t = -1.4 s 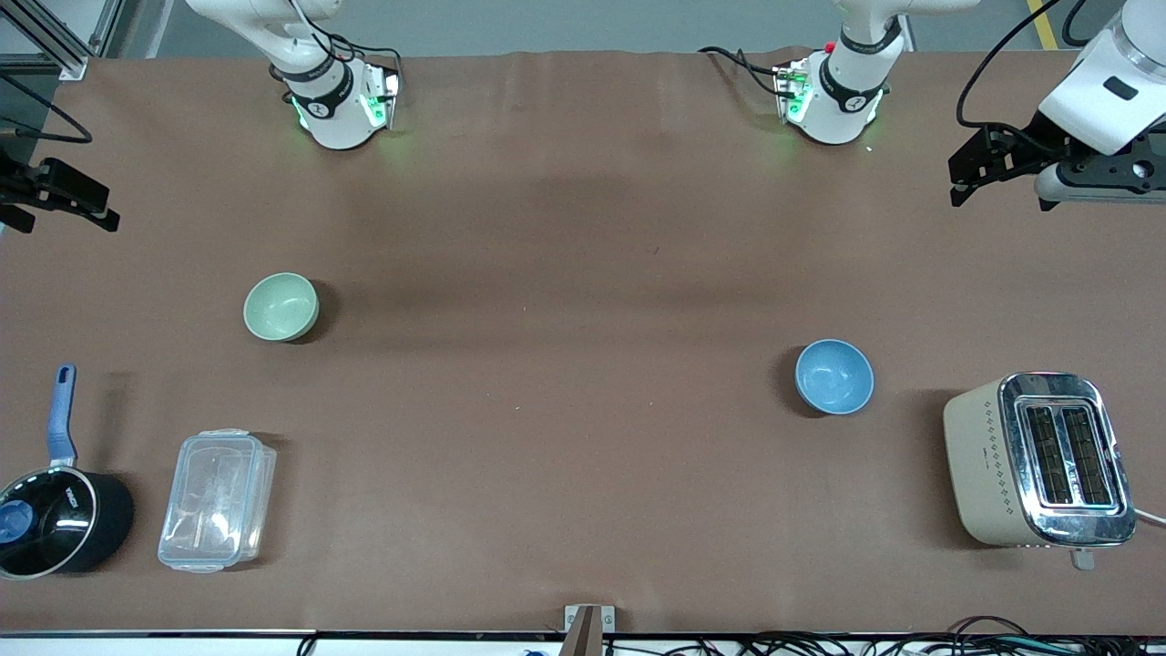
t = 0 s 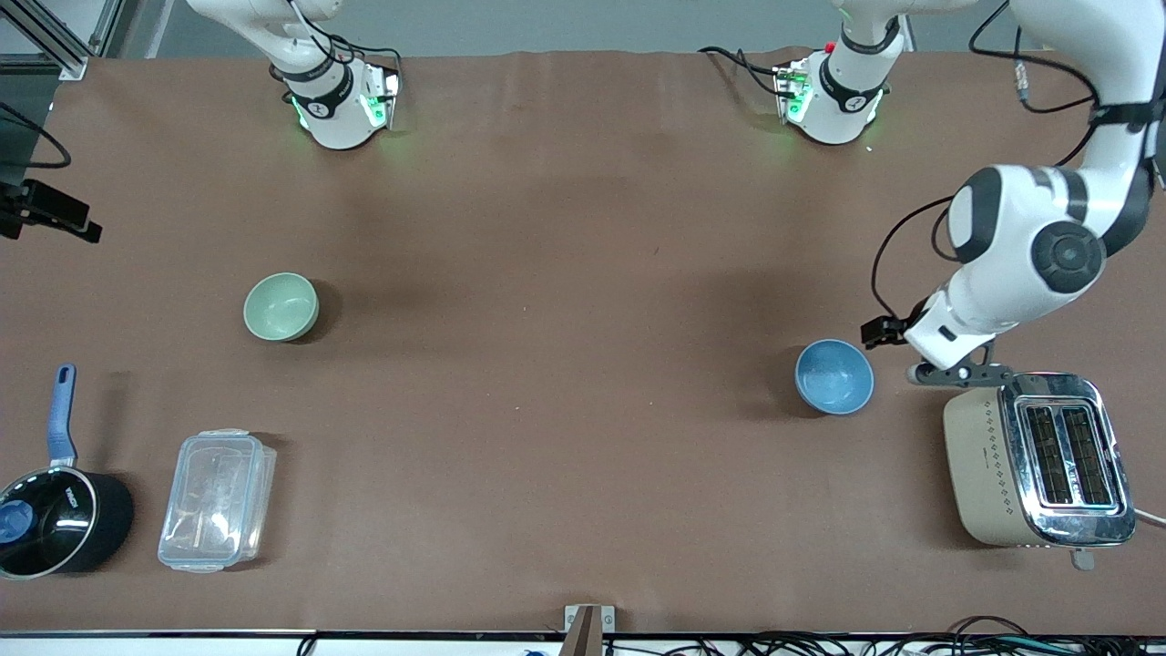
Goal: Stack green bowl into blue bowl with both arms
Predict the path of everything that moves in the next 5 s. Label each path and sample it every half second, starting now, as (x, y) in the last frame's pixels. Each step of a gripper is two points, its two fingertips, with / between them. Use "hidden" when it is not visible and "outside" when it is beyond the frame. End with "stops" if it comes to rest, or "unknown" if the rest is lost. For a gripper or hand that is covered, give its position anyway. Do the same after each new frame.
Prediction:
green bowl: (281, 306) (281, 306) (281, 306) (281, 306) (281, 311) (278, 324) (298, 322) (380, 321) (455, 321) (525, 321) (540, 323)
blue bowl: (834, 377) (834, 377) (834, 377) (812, 376) (748, 359) (641, 340) (578, 333) (558, 330) stops
robot's left gripper: (870, 345)/(925, 346) (850, 368)/(885, 368) (864, 377)/(869, 377) (853, 380)/(856, 380) (785, 356)/(788, 356) (675, 333)/(678, 333) (604, 326)/(607, 325) (580, 325)/(591, 323) (622, 370)/(669, 358) (801, 350)/(865, 334) (919, 268)/(998, 263)
robot's right gripper: (22, 232)/(96, 235) (83, 285)/(143, 287) (166, 307)/(214, 306) (218, 308)/(245, 303) (256, 313)/(264, 312) (264, 326)/(266, 326) (263, 321)/(266, 321) (351, 315)/(354, 316) (449, 310)/(451, 311) (497, 312)/(499, 313) (519, 313)/(522, 314)

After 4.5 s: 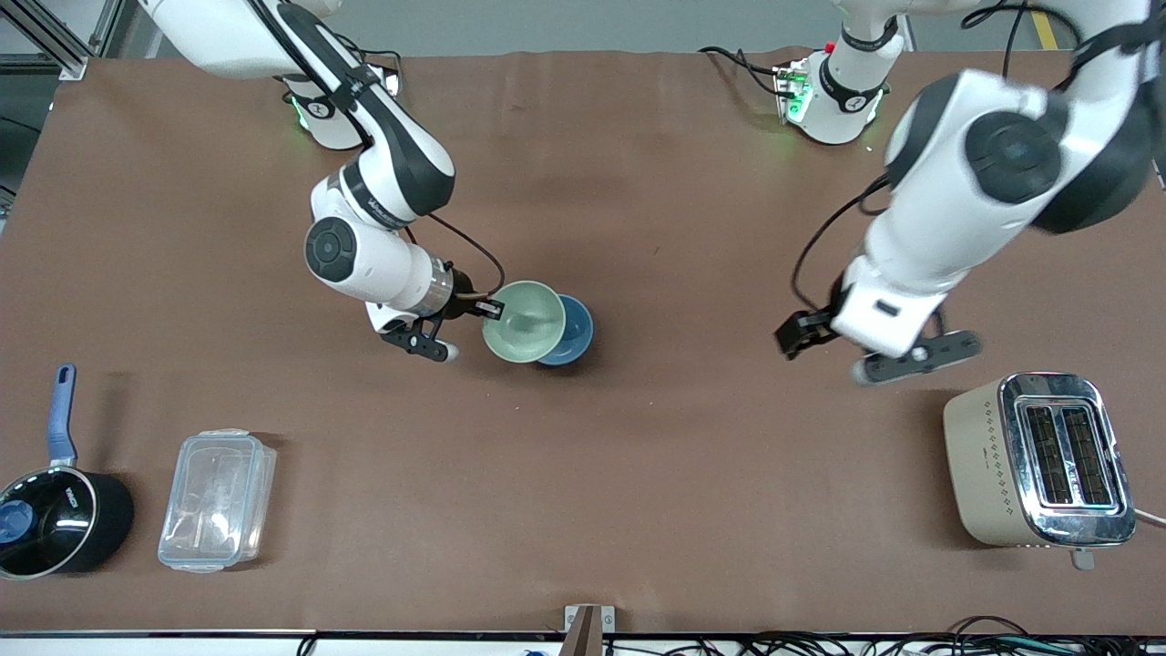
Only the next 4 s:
green bowl: (525, 321) (539, 323) (550, 325) stops
robot's left gripper: (794, 352)/(857, 336) (916, 272)/(994, 267) (942, 214)/(1020, 214) (940, 208)/(1017, 208) (943, 208)/(1021, 210) stops
robot's right gripper: (495, 312)/(498, 313) (519, 313)/(521, 314) (520, 314)/(522, 315) (514, 312)/(533, 319) (421, 320)/(466, 330) (260, 330)/(314, 332) (189, 314)/(246, 314) (98, 257)/(166, 258) (51, 218)/(127, 220)

